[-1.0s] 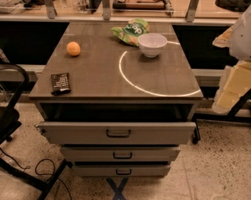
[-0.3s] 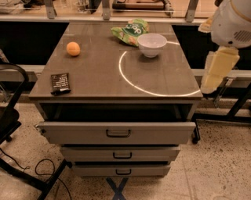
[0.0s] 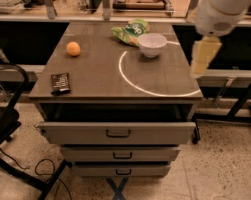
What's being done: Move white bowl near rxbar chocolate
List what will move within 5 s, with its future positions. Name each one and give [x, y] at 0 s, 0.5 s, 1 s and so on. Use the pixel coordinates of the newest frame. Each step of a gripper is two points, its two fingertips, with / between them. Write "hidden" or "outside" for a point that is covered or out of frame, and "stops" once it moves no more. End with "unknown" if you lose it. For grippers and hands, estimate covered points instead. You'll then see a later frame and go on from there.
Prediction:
robot gripper: [195, 76]/[188, 19] [184, 66]/[178, 16] [177, 63]/[173, 16] [171, 64]/[168, 19] [164, 67]/[160, 24] [159, 69]/[156, 27] [157, 72]/[154, 30] [155, 73]/[153, 33] [153, 72]/[152, 37] [152, 62]/[151, 51] [151, 60]/[151, 54]

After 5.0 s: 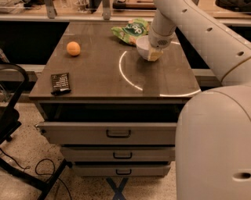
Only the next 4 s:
white bowl: [150, 47] [151, 45] [151, 35] [147, 30] [140, 31] [119, 40] [99, 51] [89, 65] [84, 72]
robot gripper: [151, 60]/[151, 54] [152, 57]/[151, 51] [153, 48]/[153, 41] [151, 45]/[150, 35] [146, 48]/[144, 36] [128, 59]/[125, 47] [112, 71]/[107, 58] [104, 81]/[98, 70] [99, 87]/[93, 77]

